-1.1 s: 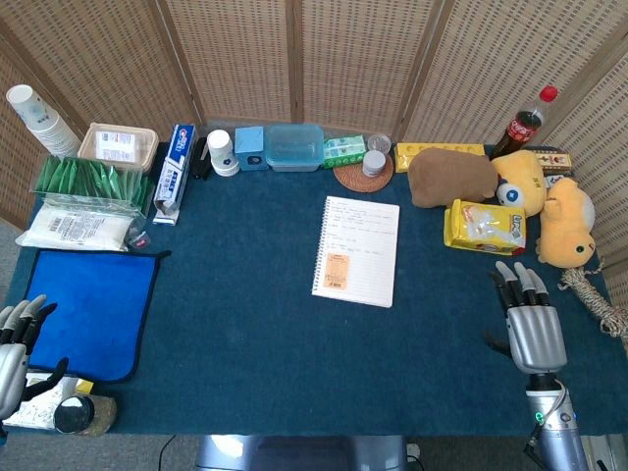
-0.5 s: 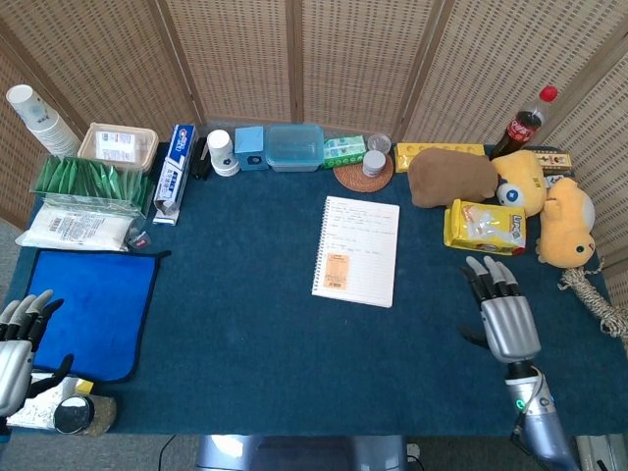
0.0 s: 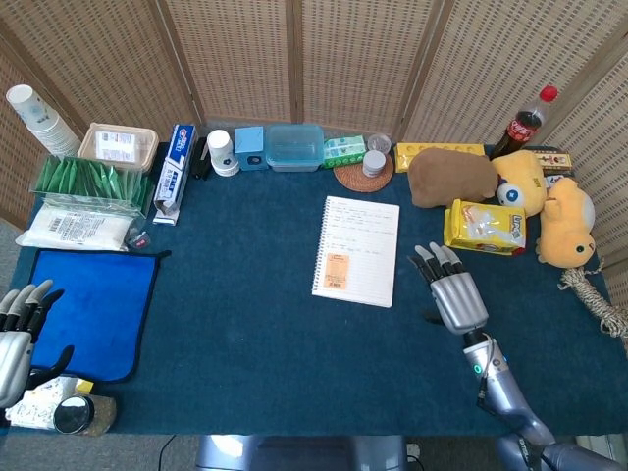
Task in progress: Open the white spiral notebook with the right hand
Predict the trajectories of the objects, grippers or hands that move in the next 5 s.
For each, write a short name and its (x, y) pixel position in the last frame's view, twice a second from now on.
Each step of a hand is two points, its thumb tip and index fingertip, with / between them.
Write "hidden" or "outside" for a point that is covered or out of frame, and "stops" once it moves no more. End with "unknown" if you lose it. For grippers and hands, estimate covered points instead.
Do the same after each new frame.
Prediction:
white spiral notebook: (356, 251) (356, 251) (355, 251) (353, 250) (345, 242) (337, 236) (330, 235) (328, 232) (324, 225) (315, 218) (308, 214)
left robot hand: (72, 346)/(64, 290) (76, 343)/(68, 288) (75, 343)/(67, 289) (72, 344)/(64, 289) (69, 347)/(59, 292) (63, 350)/(51, 296) (58, 355)/(44, 301) (51, 362)/(36, 309) (42, 370)/(25, 316) (39, 372)/(22, 318) (46, 372)/(30, 318)
right robot hand: (425, 315)/(409, 258) (414, 307)/(396, 251) (403, 302)/(384, 249) (391, 299)/(372, 246) (374, 289)/(356, 237) (356, 273)/(339, 217) (328, 253)/(313, 193) (303, 239)/(285, 178) (267, 234)/(244, 177) (257, 240)/(233, 184) (270, 240)/(247, 183)

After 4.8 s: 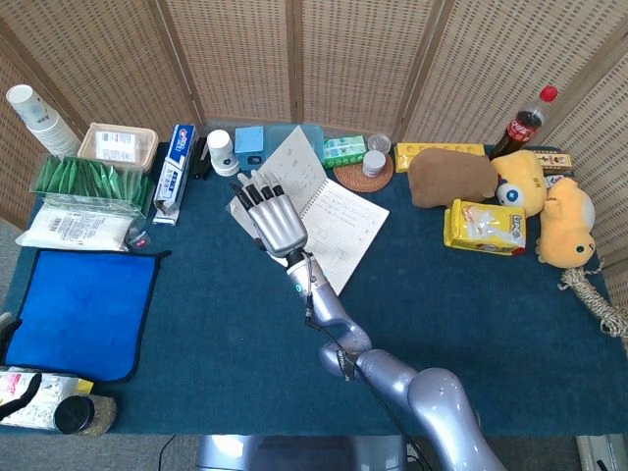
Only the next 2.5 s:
left robot hand: (39, 374)/(22, 320) (56, 369)/(42, 314) (63, 362)/(52, 308) (68, 354)/(58, 300) stops
right robot hand: (255, 240)/(231, 184) (292, 239)/(271, 181) (364, 264)/(352, 204) (437, 296)/(434, 236) (483, 320)/(491, 261) (497, 334)/(508, 276)

